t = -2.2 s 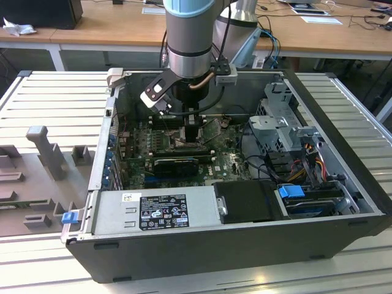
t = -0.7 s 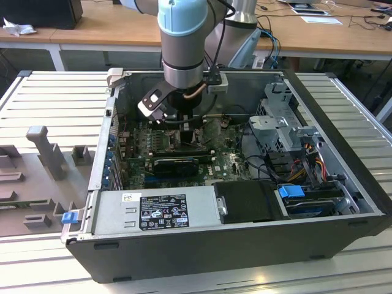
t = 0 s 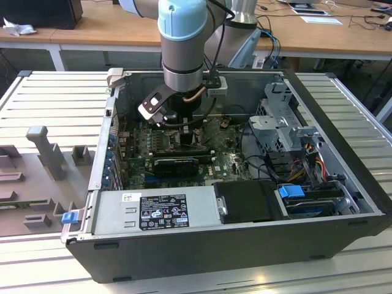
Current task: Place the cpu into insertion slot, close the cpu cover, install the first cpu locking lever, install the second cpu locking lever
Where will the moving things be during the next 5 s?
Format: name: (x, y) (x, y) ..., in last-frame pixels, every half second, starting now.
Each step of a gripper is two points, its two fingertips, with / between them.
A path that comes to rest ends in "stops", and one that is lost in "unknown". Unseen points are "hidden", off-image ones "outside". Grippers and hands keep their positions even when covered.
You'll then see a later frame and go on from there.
gripper: (186, 154)/(184, 141) (186, 154)/(184, 141) (186, 152)/(184, 136) (186, 145)/(185, 139) (185, 141)/(185, 141) (185, 140)/(185, 140) (185, 139)/(185, 138) (185, 137)/(185, 137) (190, 138)/(190, 137) (190, 136)/(190, 135) (192, 135)/(192, 135)

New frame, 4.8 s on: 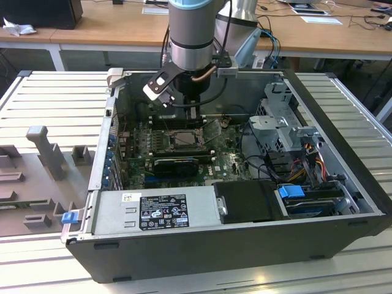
gripper: (191, 135)/(191, 135) (193, 132)/(193, 132) (203, 131)/(203, 131) (214, 129)/(214, 129) (225, 129)/(225, 129) (230, 130)/(230, 130) (229, 133)/(229, 133) stops

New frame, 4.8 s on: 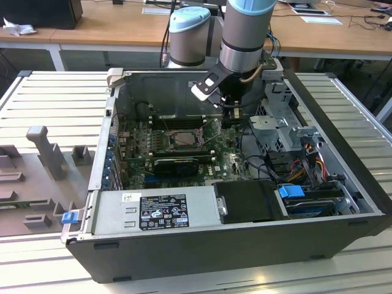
metal CPU socket cover: (211, 131) (211, 131) (210, 131) (209, 130) (208, 130) (206, 129) (204, 128) (201, 128) (200, 128) (199, 128) (196, 130)
gripper: (227, 133)/(227, 133) (226, 133)/(226, 133) (226, 133)/(226, 133) (225, 133)/(225, 133) (222, 134)/(222, 133) (218, 134)/(218, 134) (215, 134)/(215, 134) (212, 134)/(212, 134) (211, 134)/(211, 134) (209, 134)/(209, 134) (203, 134)/(203, 134)

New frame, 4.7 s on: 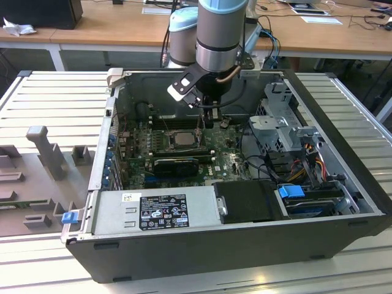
metal CPU socket cover: (198, 128) (195, 131) (192, 134) (188, 137) (186, 139) stops
gripper: (208, 134)/(208, 134) (201, 135)/(201, 134) (200, 136)/(200, 136) (199, 138)/(199, 138) (194, 139)/(194, 139) (189, 140)/(189, 139) (183, 140)/(183, 140) (182, 140)/(182, 139) (182, 138)/(182, 138) (182, 136)/(182, 136) (182, 134)/(182, 134)

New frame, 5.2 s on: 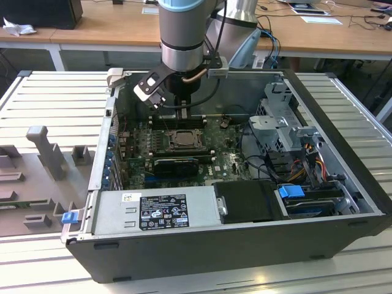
gripper: (182, 134)/(182, 134) (182, 133)/(182, 133) (182, 132)/(182, 132) (182, 127)/(182, 127) (182, 122)/(182, 122) (182, 121)/(182, 121) stops

